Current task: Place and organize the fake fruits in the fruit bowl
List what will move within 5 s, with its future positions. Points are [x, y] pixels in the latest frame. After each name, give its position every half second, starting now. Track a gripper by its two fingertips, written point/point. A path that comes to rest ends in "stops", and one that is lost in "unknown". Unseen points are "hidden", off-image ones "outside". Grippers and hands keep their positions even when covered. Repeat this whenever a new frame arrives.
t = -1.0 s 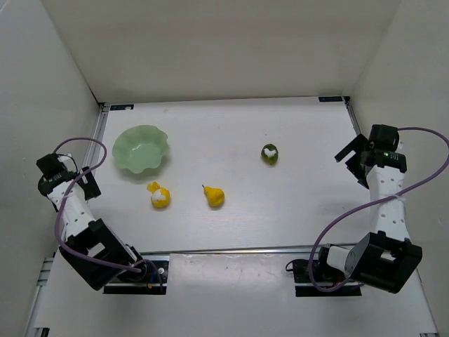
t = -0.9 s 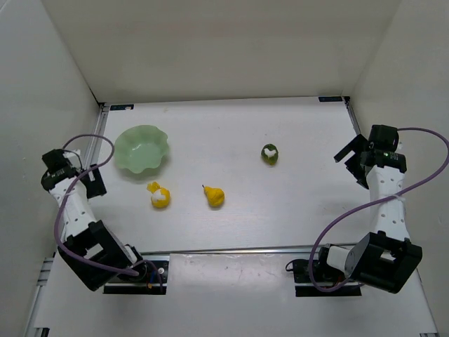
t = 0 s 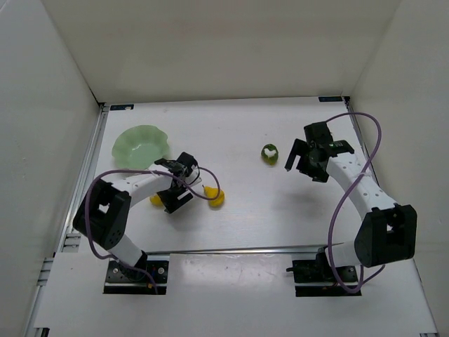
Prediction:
yellow lemon with leaf and white patch: [159, 196] [158, 191] [158, 164] [138, 145] [149, 150] stops
green fruit with white patch: [269, 154] [269, 154] [269, 154] hidden [269, 154] [260, 150] [183, 123] [155, 143] [157, 141] stops
robot's left gripper: [153, 190]/[166, 209] [151, 191]/[162, 203] [153, 156]/[168, 165] [121, 145]/[143, 149] [127, 141]/[152, 148] [109, 156]/[133, 160] [89, 167]/[114, 165] [86, 170]/[111, 165] [88, 170]/[112, 164] [126, 153]/[150, 157] [212, 179]/[222, 198]
robot's right gripper: [289, 170]/[313, 178] [288, 168]/[311, 177] [286, 168]/[310, 176] [254, 166]/[277, 166] [261, 149]/[283, 152] [262, 157]/[271, 158] [173, 123]/[181, 127] [149, 143]/[154, 151] [143, 139]/[155, 154] [217, 129]/[239, 138] [292, 169]/[315, 181]

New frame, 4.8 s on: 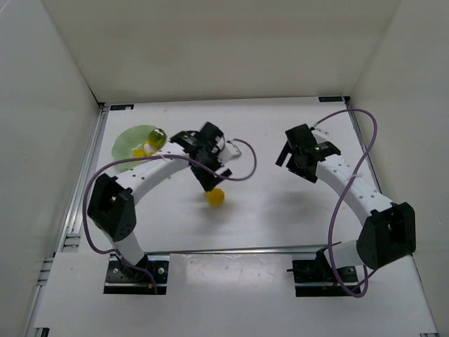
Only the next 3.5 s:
yellow pear: [214, 197] [210, 197] [204, 198] [181, 175] [148, 151] [138, 156] stops
robot's left gripper: [198, 170]/[211, 189] [210, 184]/[221, 202] [209, 193]/[215, 203] [192, 167]/[200, 176] [134, 135]/[146, 139] [109, 120]/[134, 124] [74, 182]/[100, 176] [66, 196]/[90, 182]
robot's right gripper: [283, 164]/[306, 176] [295, 169]/[318, 182] stops

